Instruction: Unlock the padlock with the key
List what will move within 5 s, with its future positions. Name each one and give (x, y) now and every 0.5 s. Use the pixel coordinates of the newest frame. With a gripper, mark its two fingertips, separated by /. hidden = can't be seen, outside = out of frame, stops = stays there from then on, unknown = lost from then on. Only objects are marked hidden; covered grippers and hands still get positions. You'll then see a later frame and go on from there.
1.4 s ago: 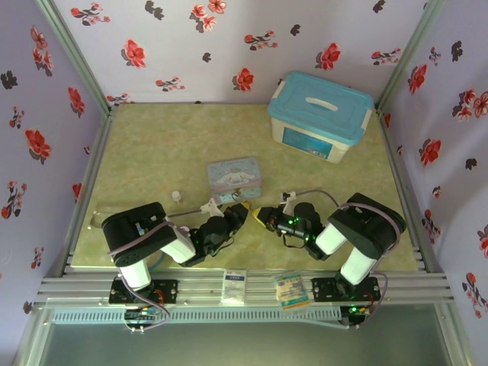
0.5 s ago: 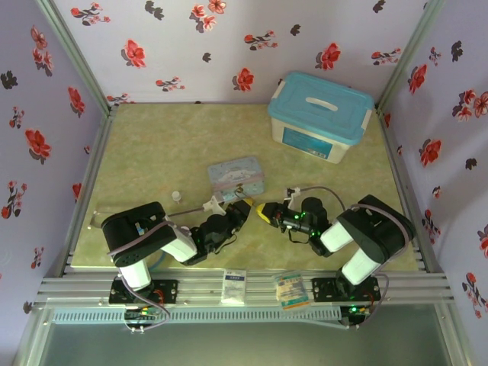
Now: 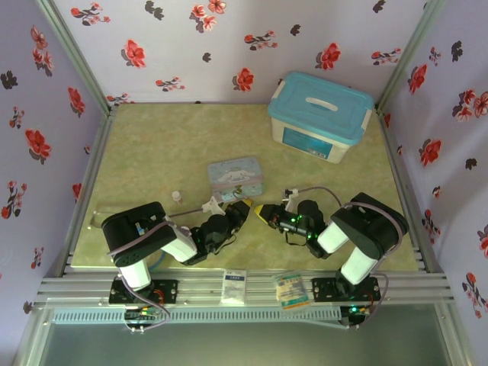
small brass padlock: (246, 201) (246, 201) (247, 201) (249, 201) (251, 201) (252, 202) (250, 203) (250, 204) (253, 207) stops
small metal key: (255, 209) (255, 209) (256, 209) (258, 209) (260, 210) (261, 211) (259, 211) (260, 213) (264, 216) stops
robot's left gripper: (249, 205)/(250, 203) (250, 206)/(250, 205) (252, 205)/(253, 204) (253, 205)/(254, 203) (255, 206)/(256, 205) (257, 208)/(258, 207) (255, 208)/(256, 207) (255, 211)/(256, 209) stops
robot's right gripper: (256, 210)/(256, 210) (256, 211)/(256, 212) (258, 210)/(258, 211) (259, 210)/(259, 210) (262, 211)/(262, 212) (264, 213)/(264, 214) (261, 213)/(261, 214) (263, 216)/(263, 216) (265, 217)/(266, 217) stops

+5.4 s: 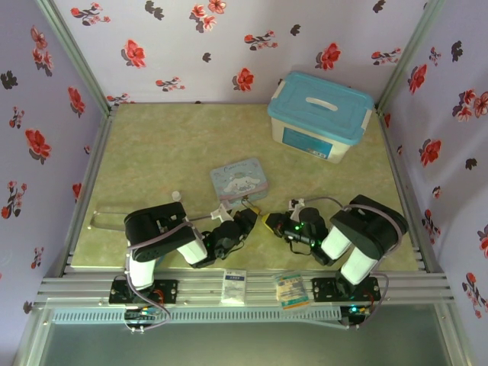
robot's left gripper: (256, 212)/(257, 211) (260, 212)/(260, 211) (260, 212)/(261, 211) (261, 212)/(262, 210) (262, 212)/(263, 211) (263, 212)/(264, 211) (264, 213)/(265, 211) (264, 212)/(265, 211) stops
robot's right gripper: (263, 219)/(263, 219) (265, 221)/(265, 221) (270, 218)/(270, 218) (272, 216)/(272, 217) (273, 218)/(273, 218) (272, 216)/(272, 216) (272, 215)/(272, 215) (272, 216)/(273, 216) stops

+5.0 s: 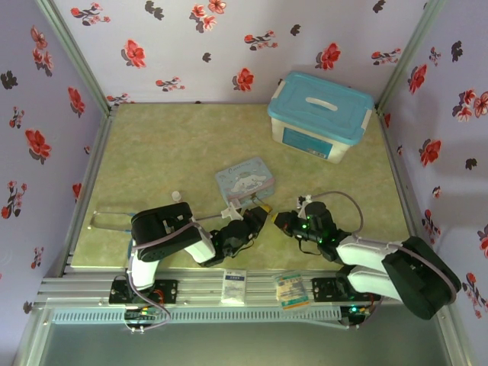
robot's right gripper: (274, 218)/(274, 219) (274, 217)/(274, 217) (275, 215)/(275, 216) (275, 216)/(275, 216) (275, 216)/(275, 216) (275, 214)/(276, 214) (277, 212)/(278, 212) (279, 211)/(279, 211) (276, 211)/(276, 211) stops

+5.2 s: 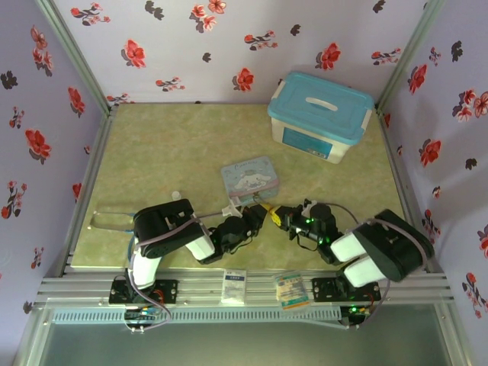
small brass padlock: (263, 204) (266, 203) (265, 202) (262, 206) (259, 210) stops
small metal key: (271, 211) (274, 210) (273, 209) (269, 213) (267, 217) (265, 217) hidden (264, 221) stops
robot's left gripper: (268, 209)/(269, 208) (272, 208)/(272, 206) (269, 206)/(270, 204) (266, 212)/(266, 210) (263, 215)/(263, 214) (264, 216)/(264, 214) (263, 215)/(264, 214) (258, 220)/(261, 215) (258, 219)/(258, 218) (256, 218)/(259, 215) (252, 215)/(257, 212)
robot's right gripper: (272, 210)/(272, 210) (276, 209)/(276, 209) (272, 206)/(274, 213) (276, 202)/(285, 206) (271, 222)/(281, 218) (266, 222)/(274, 217) (267, 221)/(269, 219) (263, 225)/(264, 225) (263, 227)/(263, 227) (261, 225)/(263, 225) (273, 215)/(282, 215)

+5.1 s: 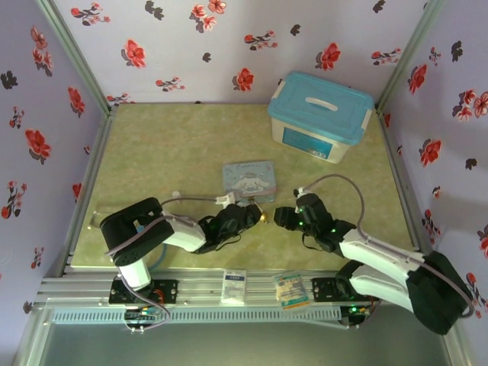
light blue cartoon tin box: (249, 183) (249, 183) (246, 183) (243, 182) (243, 182) (242, 184) (238, 186) (236, 187) (235, 189) stops
small brass padlock: (260, 213) hidden hidden (246, 209) (247, 210) (247, 210) hidden hidden hidden hidden hidden
robot's left gripper: (254, 213)/(259, 210) (261, 215)/(272, 212) (245, 216)/(252, 215) (237, 217)/(251, 214) (242, 216)/(255, 212) (242, 218)/(249, 215) (229, 217)/(235, 216) (225, 221)/(232, 221) (224, 226)/(231, 226) (221, 227)/(233, 228) (222, 222)/(238, 223)
robot's right gripper: (277, 212)/(287, 213) (296, 214)/(307, 216) (298, 217)/(309, 219) (297, 219)/(308, 221) (297, 218)/(308, 220) (297, 218)/(308, 220) (296, 217)/(307, 220) (289, 215)/(300, 217) stops

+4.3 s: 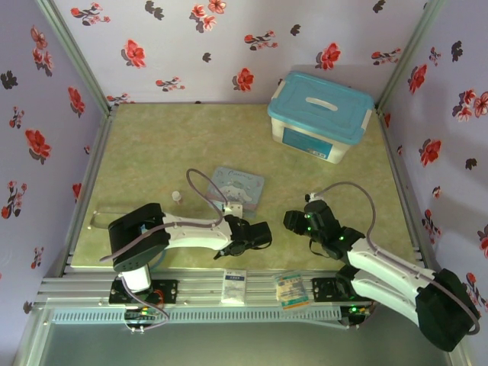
robot's left gripper: (222, 226)/(231, 227) (224, 226)/(238, 227) (214, 224)/(230, 228) (220, 223)/(231, 226) (223, 228)/(227, 229) (219, 227)/(224, 228) (225, 230)/(234, 233) (231, 226)/(243, 230) (191, 203)/(208, 202) stops
robot's right gripper: (288, 215)/(298, 217) (287, 217)/(299, 220) (287, 218)/(298, 220) (284, 217)/(295, 218) (278, 215)/(289, 217) (259, 213)/(270, 214) (261, 214)/(271, 216) (264, 211)/(274, 214) (231, 228)/(246, 225) (224, 236)/(238, 231) (234, 232)/(236, 232)

